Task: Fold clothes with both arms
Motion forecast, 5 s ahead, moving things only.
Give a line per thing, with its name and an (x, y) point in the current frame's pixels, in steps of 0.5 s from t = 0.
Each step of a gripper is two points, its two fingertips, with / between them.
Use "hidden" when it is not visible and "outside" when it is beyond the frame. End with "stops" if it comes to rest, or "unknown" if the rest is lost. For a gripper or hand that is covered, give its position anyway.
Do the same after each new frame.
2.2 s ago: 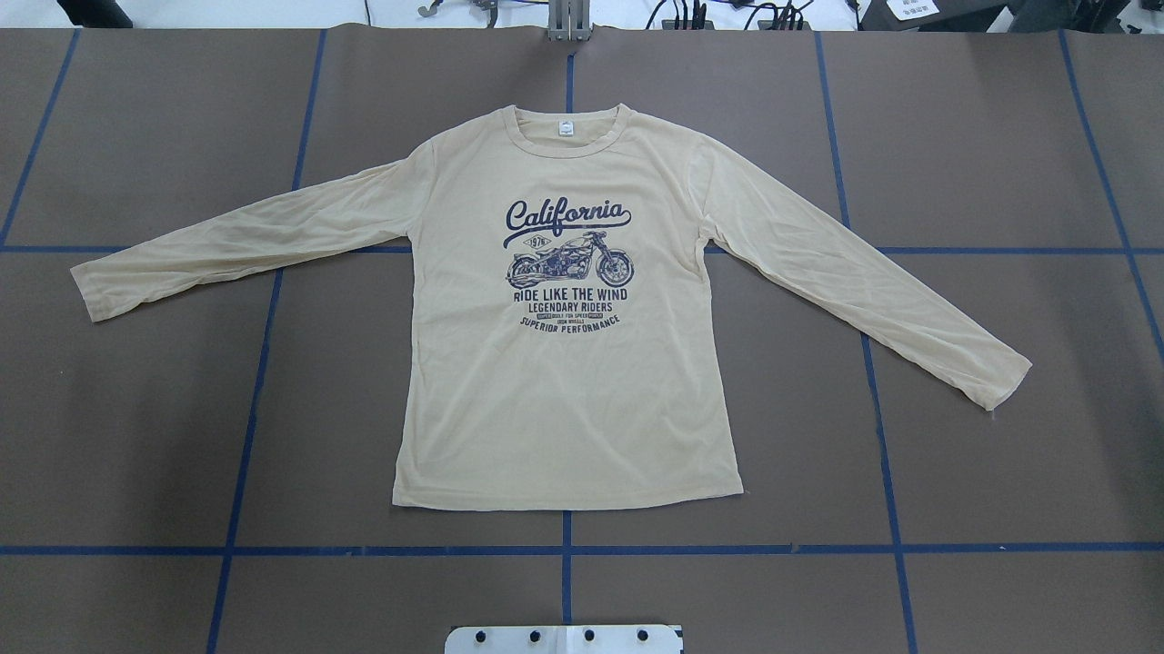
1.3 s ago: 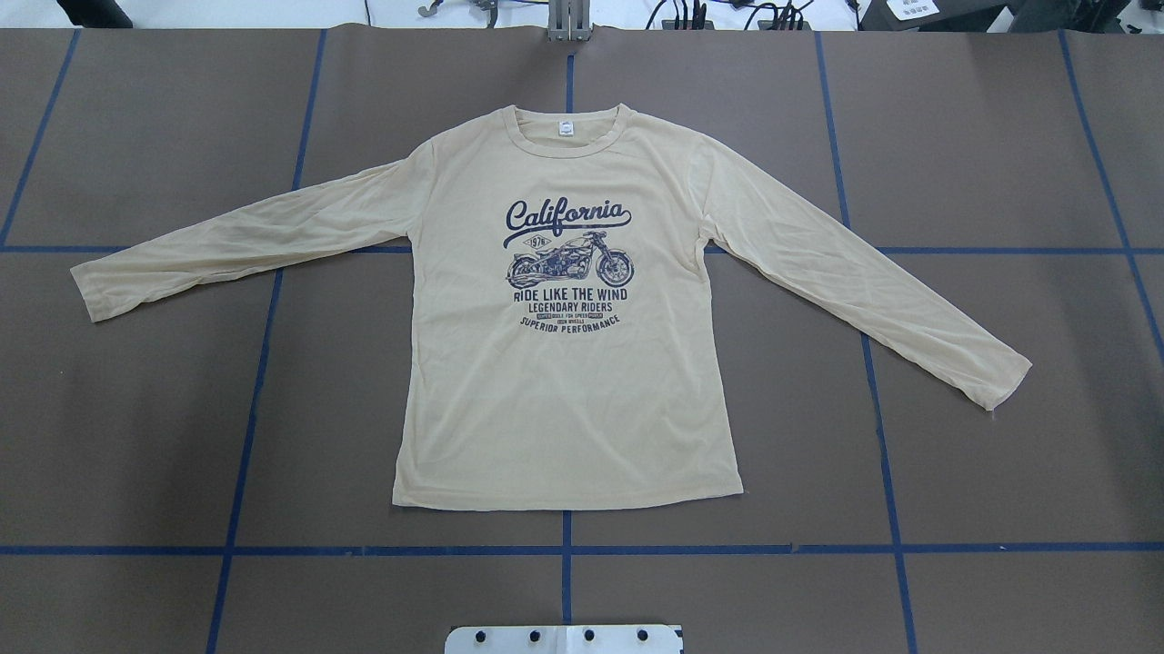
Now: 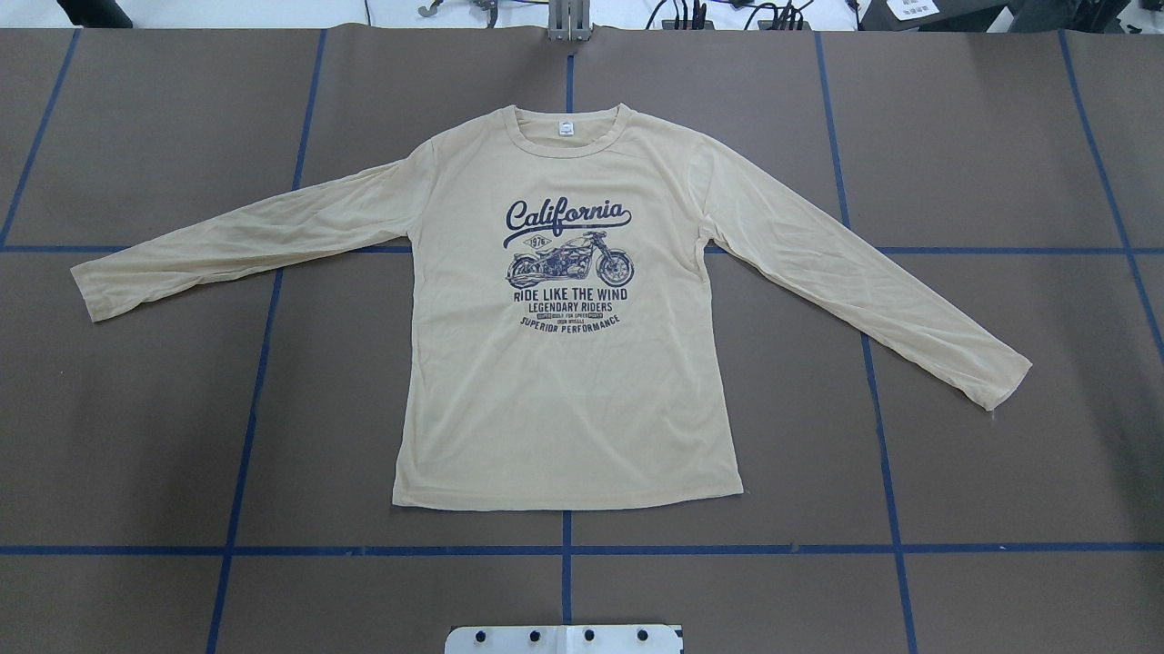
robot's right gripper: outside (1097, 289)/(1159, 296) (1007, 335)/(1064, 342) (998, 370)/(1052, 375) (999, 372)/(1034, 376) (1013, 360)/(1028, 362) (1027, 357)/(1028, 357) (1016, 344)/(1054, 351) (1009, 348)/(1055, 356) (1009, 356)/(1050, 362) (1019, 361)/(1026, 362)

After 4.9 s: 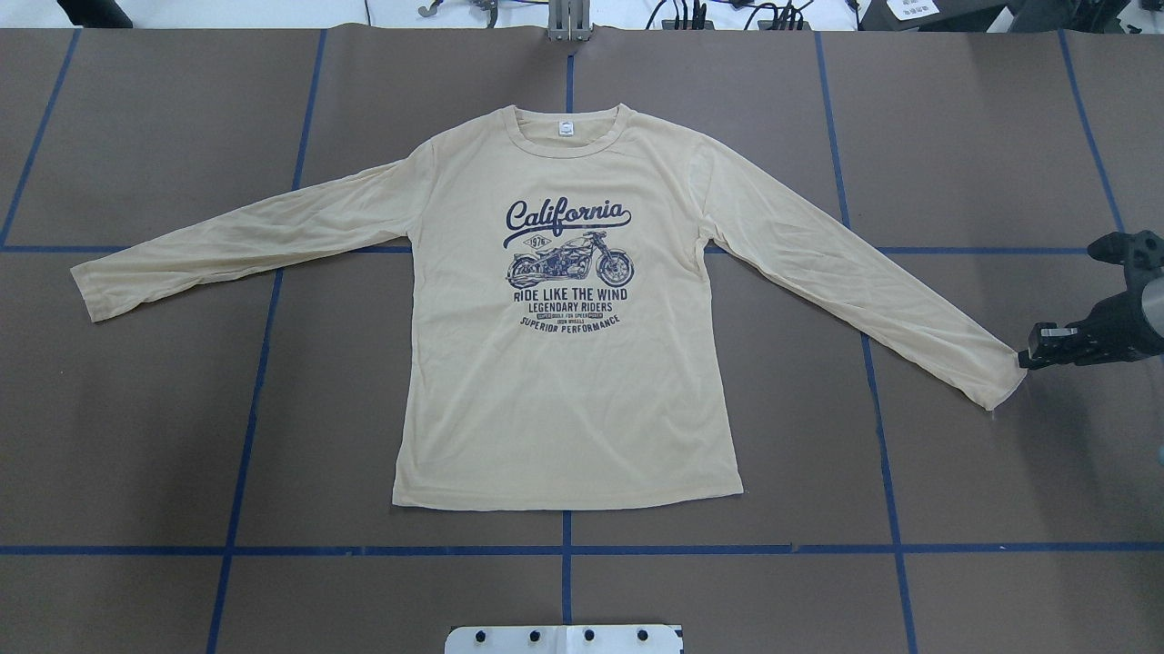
cream long-sleeve shirt: (564, 305) (562, 305) (549, 302) (530, 303) (523, 304) stops
robot's left gripper: outside outside outside outside outside outside outside outside outside/(40, 255) (46, 245)/(82, 256) (68, 270)/(96, 276)
robot's right gripper: (1016, 360)/(1034, 362) (1006, 338)/(1007, 338) (870, 206)/(870, 206) (657, 134)/(658, 134) (487, 126)/(487, 127) (411, 128)/(411, 128) (392, 135)/(410, 141) (346, 90)/(414, 121) (492, 120)/(558, 153) (735, 161)/(796, 193) (800, 180)/(861, 209)

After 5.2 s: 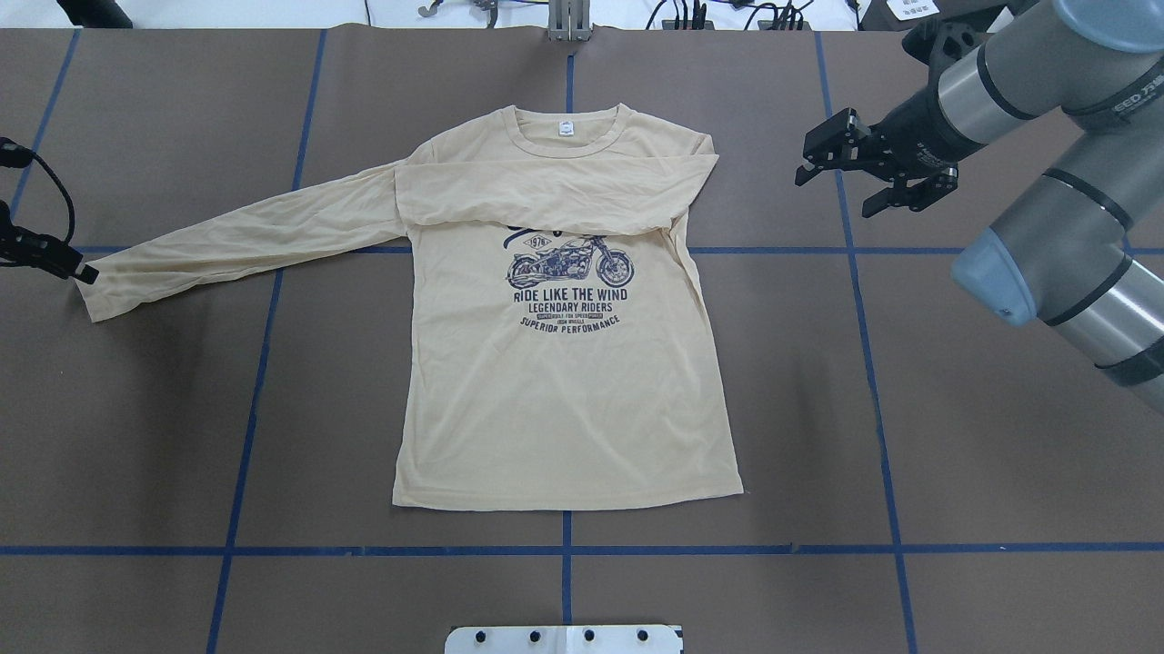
robot's left gripper: (71, 274)/(96, 279) (75, 270)/(99, 275) (65, 262)/(91, 268) (61, 262)/(87, 268) (61, 265)/(87, 270) (64, 267)/(86, 271) (68, 271)/(83, 274) (78, 275)/(78, 275) (93, 284)/(93, 284) (132, 249)/(133, 249) (234, 173)/(235, 173)
robot's right gripper: (799, 180)/(860, 209) (791, 182)/(853, 211) (787, 186)/(849, 214) (786, 187)/(848, 215) (787, 187)/(849, 215) (787, 188)/(849, 215) (786, 187)/(849, 215) (786, 187)/(848, 215) (786, 187)/(848, 215) (794, 190)/(856, 218) (858, 193)/(919, 221)

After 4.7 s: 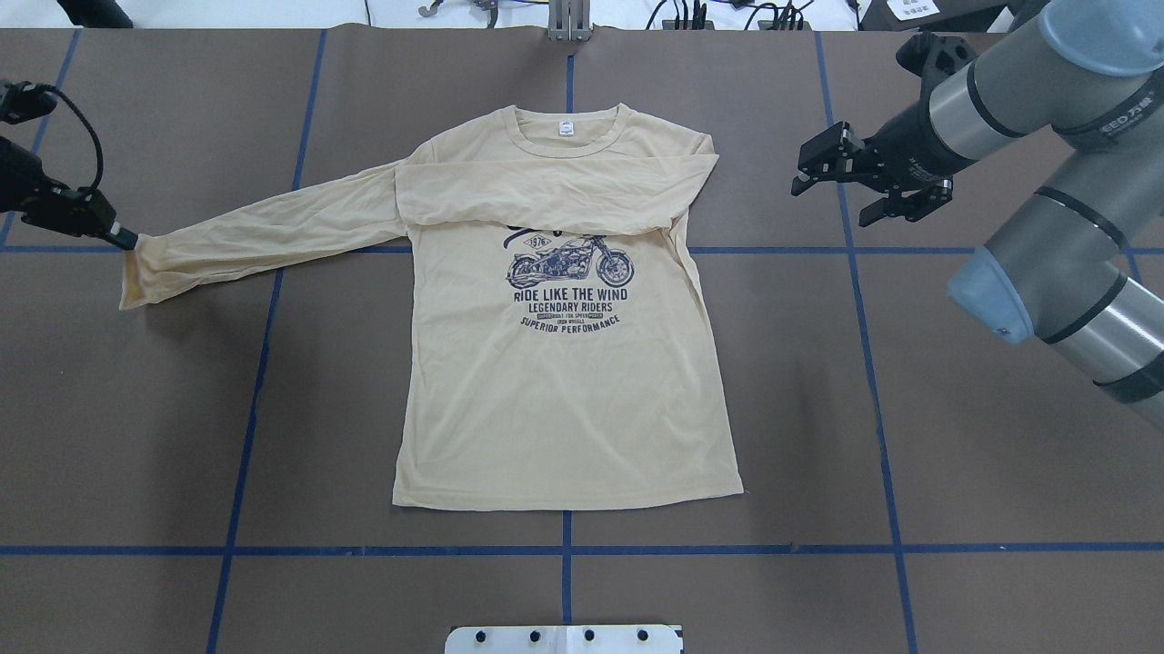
cream long-sleeve shirt: (524, 305) (536, 306) (554, 310) stops
robot's left gripper: (169, 213)/(169, 213) (323, 153)/(323, 153) (528, 135)/(528, 135) (664, 139)/(665, 139) (679, 145)/(687, 139) (625, 181)/(677, 139) (481, 227)/(534, 194) (428, 219)/(481, 189) stops
robot's right gripper: (818, 193)/(879, 221) (900, 192)/(962, 220) (981, 196)/(1044, 222) (1009, 195)/(1073, 219) (1008, 194)/(1072, 218) (954, 212)/(1017, 242) (784, 323)/(845, 360) (717, 436)/(774, 473) (707, 447)/(761, 485) (708, 453)/(756, 488) (706, 459)/(754, 494)

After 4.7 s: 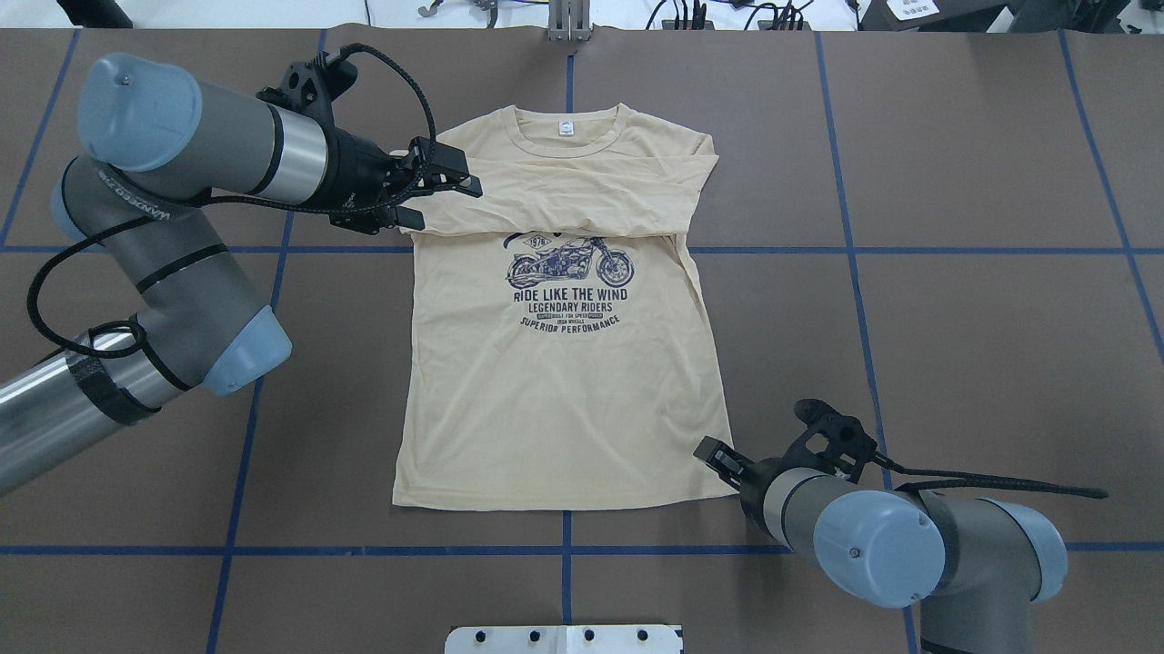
robot's left gripper: (427, 220)/(480, 191) (427, 220)/(480, 190) (428, 221)/(480, 190) (427, 221)/(479, 189) (427, 221)/(479, 189) (408, 240)/(458, 206) (359, 343)/(410, 313) (374, 462)/(426, 431) (382, 516)/(426, 491) (384, 508)/(422, 487) (386, 506)/(420, 487)
robot's right gripper: (707, 456)/(754, 491) (707, 461)/(754, 494) (711, 466)/(748, 494) (717, 473)/(743, 493) (733, 481)/(733, 481) (742, 482)/(742, 482) (751, 506)/(751, 506) (754, 519)/(754, 519) stops

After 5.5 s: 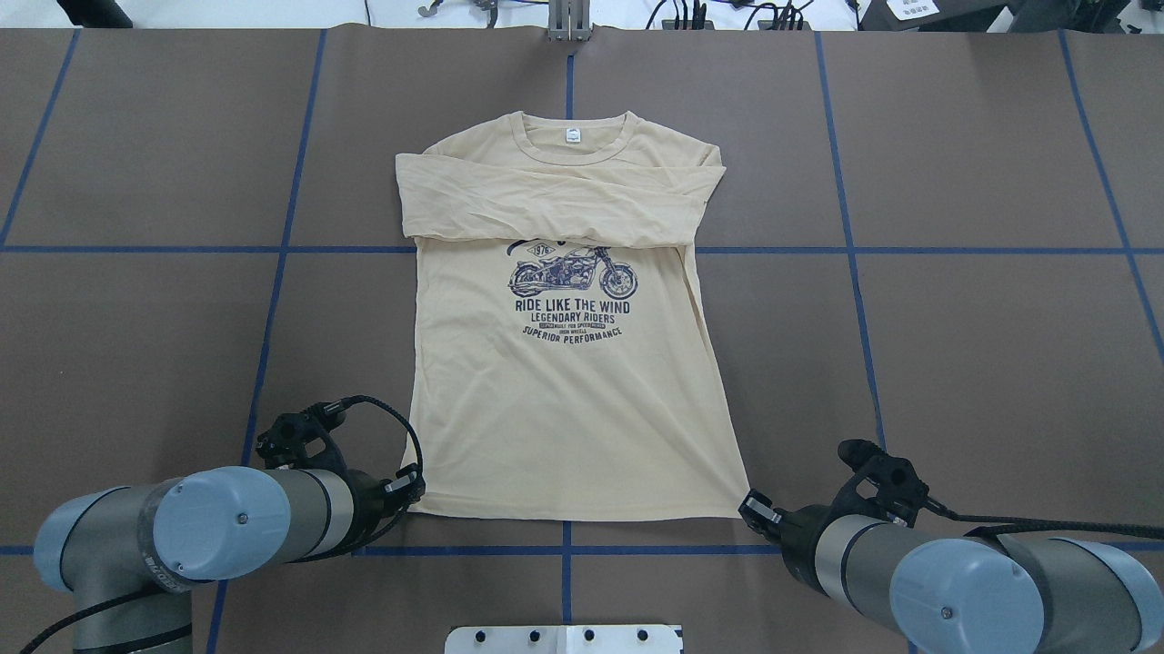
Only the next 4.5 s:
cream long-sleeve shirt: (566, 323) (566, 323) (575, 352) (586, 376) (587, 348) (585, 295) (584, 273) (582, 266) stops
robot's left gripper: (391, 507)/(417, 493) (406, 502)/(407, 502) (413, 528)/(414, 528) (417, 549)/(417, 549) (441, 443)/(441, 442) (407, 277)/(407, 277) (417, 198)/(417, 198) (420, 178)/(420, 178) stops
robot's right gripper: (756, 520)/(756, 520) (755, 520)/(755, 520) (760, 566)/(760, 566) (779, 591)/(779, 591) (775, 471)/(775, 471) (786, 294)/(786, 294) (769, 219)/(769, 219) (741, 193)/(741, 193) stops

